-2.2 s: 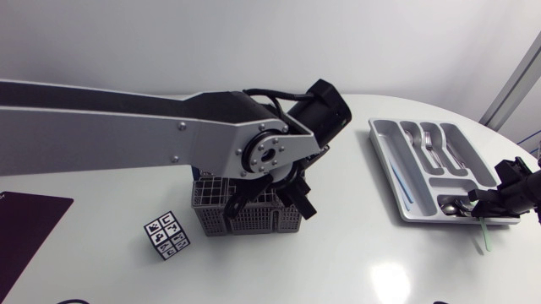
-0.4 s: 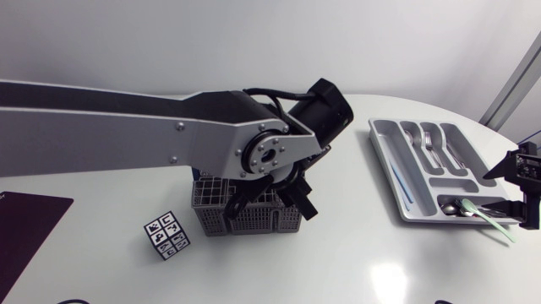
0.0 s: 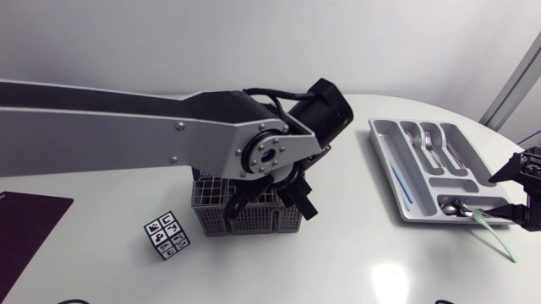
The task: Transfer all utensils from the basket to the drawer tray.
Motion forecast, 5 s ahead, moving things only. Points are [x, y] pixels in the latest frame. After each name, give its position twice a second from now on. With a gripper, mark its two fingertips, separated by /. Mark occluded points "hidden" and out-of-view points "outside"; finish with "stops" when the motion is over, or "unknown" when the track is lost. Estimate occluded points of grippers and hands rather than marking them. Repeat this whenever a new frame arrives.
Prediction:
light green plastic spoon: [493, 234] [493, 234] [493, 235] [492, 237] [492, 239] [491, 234] [490, 225] [489, 216] [482, 213] [475, 212] [470, 211]
robot's right gripper: [483, 217]/[487, 184] [496, 240]/[503, 211] [486, 246]/[496, 226] [488, 242]/[492, 234] [489, 239]/[489, 238] [503, 227]/[503, 226] [500, 212]/[499, 211] [487, 216]/[486, 214] [474, 216]/[471, 211] [493, 188]/[495, 155] [482, 172]/[484, 149]

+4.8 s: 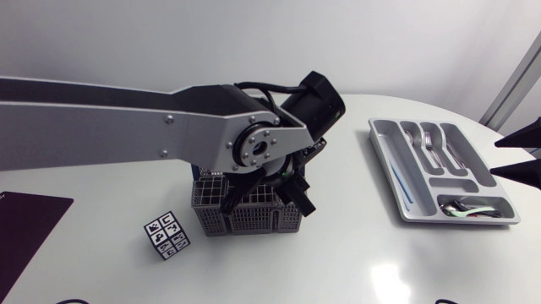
white plastic spoon: hidden hidden [287, 199] [287, 199] [287, 199] [286, 198] hidden hidden [308, 179] [312, 178] [315, 177]
robot's left gripper: [278, 166]/[290, 182] [280, 165]/[292, 178] [280, 169]/[290, 179] [282, 171]/[288, 178] [285, 174]/[285, 174] [288, 164]/[288, 164] [285, 160]/[285, 160] [280, 140]/[280, 141] [287, 140]/[287, 140] [301, 145]/[301, 145] [304, 146]/[304, 146]
robot's right gripper: [487, 174]/[492, 147] [464, 175]/[464, 157] [446, 180]/[446, 157] [400, 174]/[414, 154] [364, 183]/[382, 163] [354, 181]/[373, 163] [334, 190]/[356, 162] [328, 186]/[353, 155] [315, 185]/[341, 147] [301, 189]/[315, 167] [301, 177]/[308, 167]

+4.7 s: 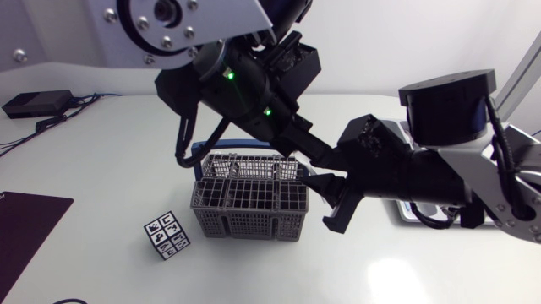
white plastic spoon: [314, 177] [315, 177] [316, 177] [363, 185] [441, 197] [488, 191] [489, 205] [482, 208] stops
robot's left gripper: [302, 145]/[302, 145] [303, 146]/[303, 146] [285, 139]/[305, 152] [248, 78]/[289, 95] [203, 71]/[245, 87] [178, 100]/[217, 118] [167, 114]/[204, 133] [155, 121]/[192, 141] [142, 153]/[175, 175] [163, 169]/[192, 193] [176, 176]/[204, 201]
robot's right gripper: [300, 182]/[311, 165] [303, 174]/[306, 170] [306, 171]/[306, 170] [345, 196]/[345, 196] [428, 203]/[428, 203] [476, 197]/[476, 197] [478, 209]/[478, 207] [476, 211]/[474, 184] [386, 213]/[390, 178] [317, 221]/[327, 190] [305, 203]/[319, 175]

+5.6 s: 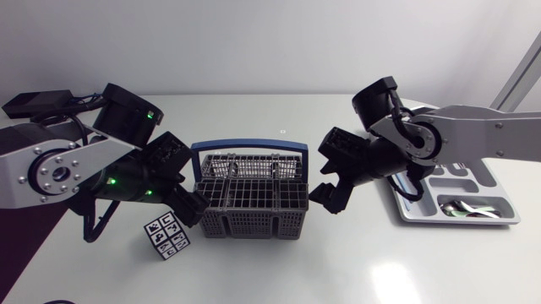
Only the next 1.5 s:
robot's left gripper: [185, 180]/[213, 206] [163, 161]/[195, 185] [94, 136]/[137, 154] [55, 146]/[106, 165]
robot's right gripper: [306, 201]/[321, 174] [319, 197]/[337, 166] [378, 169]/[411, 141] [417, 178]/[464, 156]

